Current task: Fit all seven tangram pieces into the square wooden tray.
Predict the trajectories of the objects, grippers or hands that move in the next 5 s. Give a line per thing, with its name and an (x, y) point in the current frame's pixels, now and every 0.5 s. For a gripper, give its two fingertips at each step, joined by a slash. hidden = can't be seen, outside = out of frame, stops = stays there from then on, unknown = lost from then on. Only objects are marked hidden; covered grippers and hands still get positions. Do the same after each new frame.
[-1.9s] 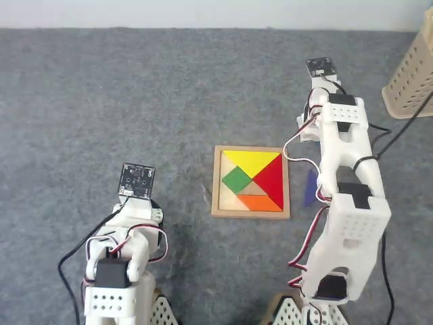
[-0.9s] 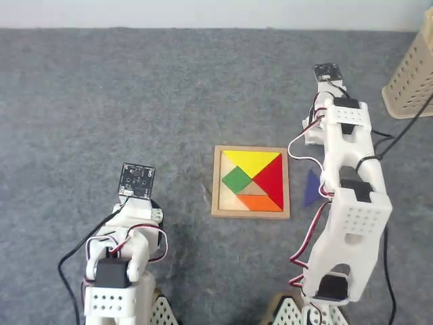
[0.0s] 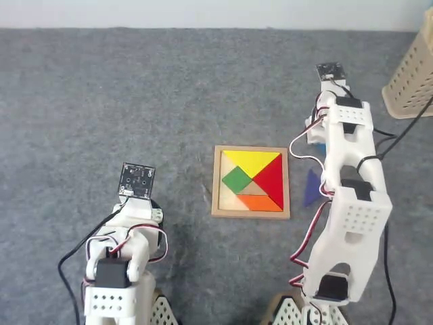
small blue triangle: (327, 146) (302, 161) hidden hidden hidden hidden (233, 171) (233, 171) (233, 171) (229, 168) (227, 165)
right gripper: (323, 140)/(336, 139) (296, 156)/(310, 153) (259, 168)/(263, 159) (236, 176)/(234, 163) (235, 177)/(234, 164) (236, 179)/(234, 164) (238, 174)/(236, 159) (238, 172)/(243, 160) (238, 173)/(247, 165) (239, 170)/(249, 163) (244, 167)/(255, 160)

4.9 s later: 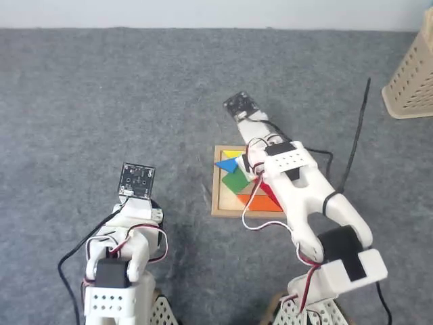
right gripper: (246, 167)/(258, 160) (235, 167)/(246, 159) (226, 169)/(236, 160) (227, 173)/(237, 163) (244, 171)/(255, 163) (240, 172)/(251, 164) (235, 173)/(246, 165) (229, 176)/(239, 167) (229, 173)/(242, 165) (206, 165)/(229, 165) (216, 162)/(238, 163)

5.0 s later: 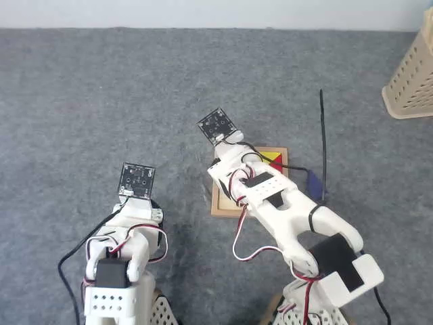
purple triangle: (314, 189) hidden hidden hidden hidden (314, 189) hidden hidden (230, 183) (229, 196) (228, 198)
right gripper: (216, 162)/(238, 163) (241, 164)/(260, 162) (295, 180)/(314, 177) (303, 185)/(324, 181) (302, 182)/(324, 180) (306, 179)/(325, 177) (294, 179)/(309, 175) (253, 182)/(265, 174) (227, 190)/(238, 178) (224, 201)/(235, 190) (223, 199)/(236, 188)

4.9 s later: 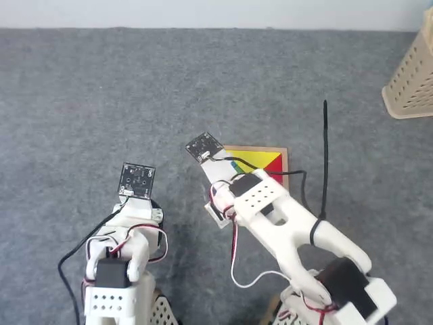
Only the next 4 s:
right gripper: (223, 200)/(235, 190) (226, 194)/(240, 183) (229, 188)/(244, 176) (252, 178)/(265, 171) (275, 168)/(285, 165) (306, 169)/(315, 170) (336, 218)/(343, 220) (340, 228)/(346, 230) (340, 228)/(346, 230)

